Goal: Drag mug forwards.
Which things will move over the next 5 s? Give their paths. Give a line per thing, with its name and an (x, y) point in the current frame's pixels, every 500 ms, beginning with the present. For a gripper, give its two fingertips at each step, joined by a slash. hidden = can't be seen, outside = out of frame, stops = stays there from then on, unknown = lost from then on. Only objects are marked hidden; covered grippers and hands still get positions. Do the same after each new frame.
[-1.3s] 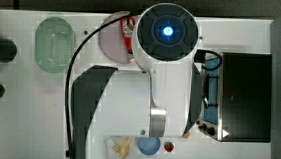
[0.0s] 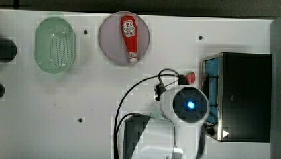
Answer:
green mug: (165, 116) hidden hidden hidden hidden hidden hidden (166, 72) (166, 60) (165, 50) (164, 48)
robot gripper: (165, 105)/(179, 99) (167, 104)/(179, 99) (168, 105)/(178, 101) (166, 105)/(172, 103) (165, 96)/(170, 96) (165, 84)/(170, 84) (166, 72)/(170, 72) (165, 60)/(169, 60) (162, 48)/(167, 48) (161, 39)/(165, 39) (158, 37)/(168, 37)

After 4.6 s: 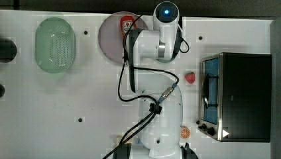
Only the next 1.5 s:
robot gripper: (161, 37)/(165, 37) (158, 37)/(168, 37) (157, 32)/(170, 32) (162, 30)/(180, 30)

